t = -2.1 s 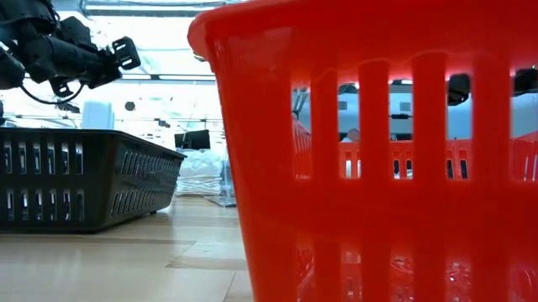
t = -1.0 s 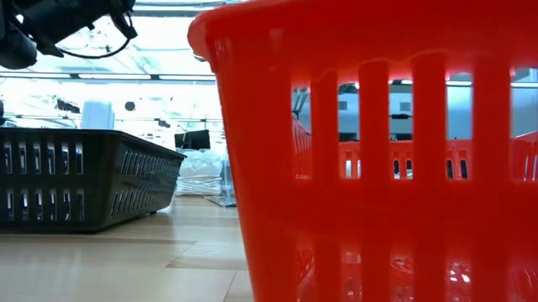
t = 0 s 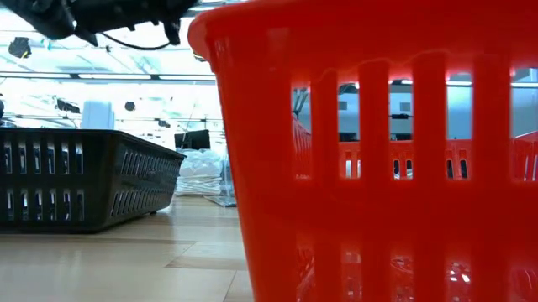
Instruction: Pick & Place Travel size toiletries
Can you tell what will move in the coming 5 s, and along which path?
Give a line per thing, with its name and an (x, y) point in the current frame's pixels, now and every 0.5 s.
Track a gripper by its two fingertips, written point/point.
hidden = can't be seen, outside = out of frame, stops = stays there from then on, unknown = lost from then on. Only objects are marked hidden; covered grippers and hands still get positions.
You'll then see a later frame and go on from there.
white plastic toiletry pouch: (198, 173) (198, 173) (198, 173) (199, 175) (199, 181) (199, 187) stops
left gripper: (237, 13)/(224, 22) (220, 97)/(213, 98) (205, 141)/(198, 140) (198, 154)/(188, 152) (203, 156)/(193, 155) (207, 159)/(197, 158) (206, 169)/(197, 165) (201, 173)/(192, 169) (196, 177)/(187, 172) (199, 155)/(192, 152) (227, 117)/(219, 113)

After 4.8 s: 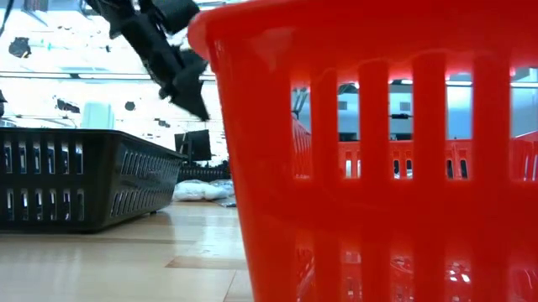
left gripper: (208, 120)/(203, 119) (239, 130)/(229, 127) (250, 161)/(238, 159) (247, 179)/(236, 175) (248, 182)/(237, 177) (250, 181)/(239, 176) (251, 180)/(240, 176) (250, 180)/(239, 176) (244, 185)/(235, 181) (237, 190)/(230, 186) (240, 187)/(235, 184)

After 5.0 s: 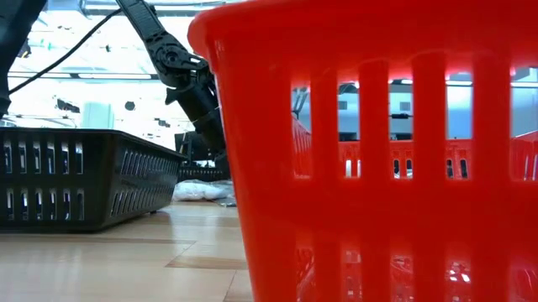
small white toiletry packet: (230, 185) (224, 153) (222, 115) (220, 86) (220, 86) (220, 86) (220, 86) (220, 87) (221, 93) (230, 153) (231, 173)
left gripper: (240, 187)/(235, 184) (243, 152)/(238, 149) (242, 112)/(236, 111) (240, 81)/(235, 81) (240, 81)/(235, 81) (240, 81)/(235, 81) (240, 81)/(235, 81) (240, 82)/(235, 82) (241, 88)/(236, 88) (247, 149)/(242, 148) (251, 168)/(245, 166)

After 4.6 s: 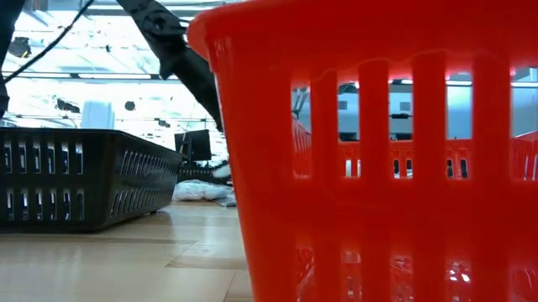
small white toiletry packet: (233, 168) (230, 175) (230, 176) (230, 176) (230, 176) (230, 176) (230, 176) (230, 176) (228, 177) (231, 179) hidden
left gripper: (249, 164)/(244, 162) (251, 169)/(245, 167) (253, 166)/(243, 164) (255, 165)/(241, 162) (255, 169)/(242, 166) (255, 173)/(242, 170) (255, 183)/(242, 179) (253, 185)/(241, 180) (249, 184)/(241, 180) (250, 181)/(244, 178) (249, 143)/(243, 141)

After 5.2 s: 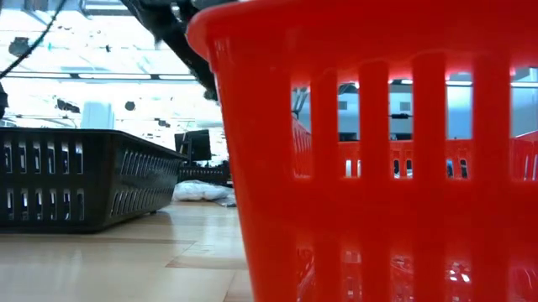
left gripper: (248, 125)/(242, 123) (198, 146)/(193, 144) (207, 174)/(199, 171) (215, 149)/(204, 148) (241, 96)/(230, 93) (256, 103)/(245, 102) (268, 130)/(255, 127) (277, 154)/(264, 151) (283, 175)/(272, 172) (282, 173)/(274, 170) (272, 137)/(266, 134)

